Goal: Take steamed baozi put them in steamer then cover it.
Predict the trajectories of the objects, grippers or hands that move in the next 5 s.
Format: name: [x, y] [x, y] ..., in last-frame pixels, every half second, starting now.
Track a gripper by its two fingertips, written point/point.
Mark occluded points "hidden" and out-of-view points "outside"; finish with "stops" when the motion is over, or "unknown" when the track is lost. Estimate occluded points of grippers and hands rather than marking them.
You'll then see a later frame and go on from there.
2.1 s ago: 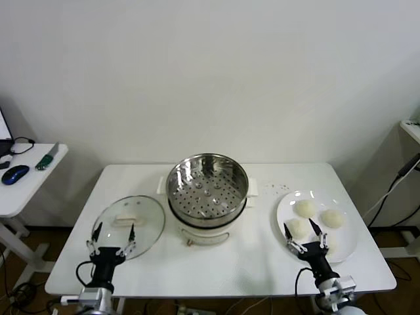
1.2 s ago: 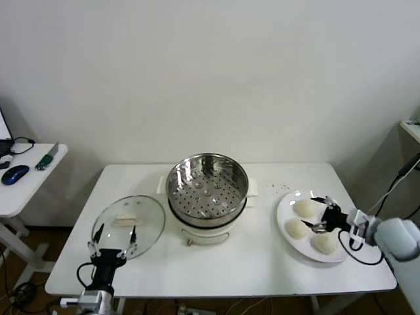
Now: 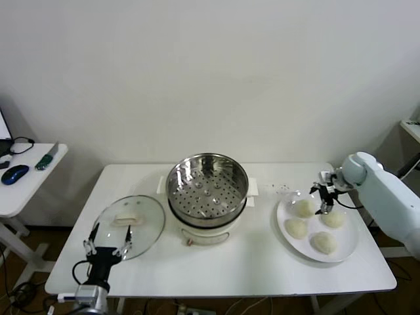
white baozi: [304, 209] [304, 209] [294, 188] [284, 167] [253, 145] [220, 157] [210, 167] [209, 172] [208, 177] stops
robot's right gripper: [310, 195]/[315, 216] [304, 200]/[310, 219] [304, 199]/[309, 214] [285, 165]/[294, 180] [240, 142]/[256, 152] [207, 158]/[226, 162] [203, 174]/[221, 175] [200, 176]/[222, 178] [211, 162]/[233, 168] [256, 156]/[269, 176] [298, 194]/[306, 216]

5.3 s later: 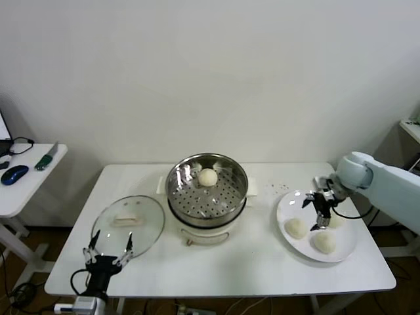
white baozi: [296, 228] [296, 228] [296, 228] [297, 222] [277, 202] [242, 174] [207, 166] [192, 188] [190, 194] stops
robot's right gripper: [305, 211]/[312, 234] [301, 218]/[307, 241] [297, 220]/[302, 239] [297, 217]/[302, 235] [290, 181]/[293, 199] [249, 147]/[251, 164] [207, 163]/[210, 180] [193, 181]/[197, 198] [194, 181]/[199, 201] [221, 165]/[227, 185] [277, 172]/[286, 195]

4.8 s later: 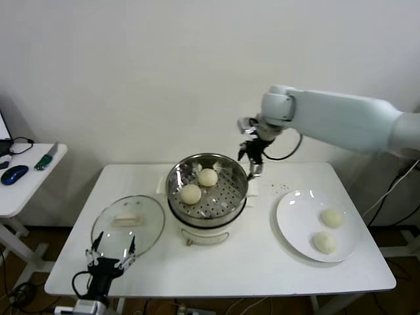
white baozi: [324, 242] [324, 242] [324, 242] [324, 242] [324, 241] [324, 239] [308, 197] [274, 197] [238, 200] [208, 203] [208, 205]
robot's right gripper: [249, 162]/[257, 184] [304, 192]/[314, 215] [327, 221]/[338, 245] [326, 231]/[337, 255] [321, 232]/[331, 253] [322, 230]/[332, 249] [300, 187]/[315, 203] [249, 159]/[270, 167] [207, 183]/[229, 183] [199, 207]/[221, 203] [199, 205]/[224, 202]

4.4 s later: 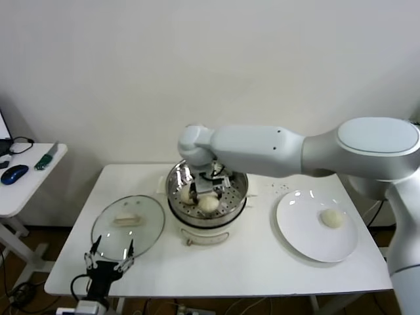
white baozi: [332, 218] [332, 218] [332, 218] [332, 218] [332, 218] [332, 218] [332, 218] [331, 216] [311, 184] [268, 159] [234, 168]
robot's left gripper: [100, 235]/[131, 238] [101, 236]/[131, 239] [101, 234]/[131, 238] [101, 231]/[131, 235] [100, 234]/[130, 237] [99, 235]/[129, 239] [98, 238]/[129, 241] [98, 239]/[129, 242] [102, 240]/[133, 244] [113, 239]/[143, 244] [116, 236]/[145, 242]
robot's right gripper: [200, 205]/[221, 202] [199, 207]/[224, 204] [210, 178]/[235, 181] [269, 161]/[286, 179] [316, 186]/[328, 206] [330, 204]/[342, 225] [331, 210]/[341, 230] [332, 209]/[340, 226] [310, 177]/[315, 193] [263, 151]/[266, 168] [233, 163]/[236, 179]

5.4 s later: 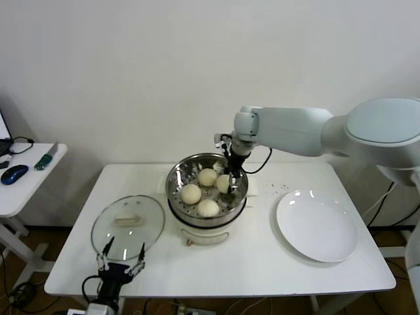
robot's left gripper: [113, 236]/[143, 241] [114, 236]/[143, 241] [110, 233]/[139, 238] [108, 224]/[138, 229] [109, 221]/[140, 226] [103, 218]/[133, 225] [112, 216]/[127, 231] [125, 213]/[129, 228] [124, 202]/[126, 217] [124, 196]/[126, 211] [124, 199]/[125, 205]
robot's right gripper: [228, 178]/[231, 194] [229, 178]/[233, 197] [236, 163]/[240, 183] [253, 142]/[248, 164] [261, 148]/[247, 165] [306, 163]/[285, 171] [326, 197]/[303, 201] [328, 207]/[305, 211] [327, 211]/[303, 215] [324, 213]/[301, 217] [319, 212]/[295, 217]

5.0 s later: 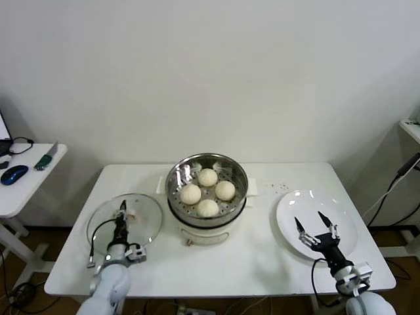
glass lid with white handle: [125, 225] [113, 220] [96, 201] [120, 182] [168, 175] [199, 182] [207, 184] stops
robot's left gripper: [124, 199]/[125, 205] [113, 196]/[113, 198] [93, 176]/[94, 177] [114, 153]/[114, 155] [167, 147]/[168, 149] [200, 154]/[200, 156] [207, 158]/[207, 159] [206, 159]/[207, 161] [205, 160]/[205, 162] [202, 159]/[203, 165] [197, 157]/[200, 174]
robot's right gripper: [319, 212]/[295, 217] [319, 210]/[295, 216] [319, 207]/[296, 213] [317, 201]/[294, 208] [322, 203]/[299, 210] [327, 206]/[303, 212] [326, 207]/[303, 213] [325, 208]/[302, 214] [324, 209]/[301, 215] [327, 209]/[303, 215] [330, 208]/[306, 214]

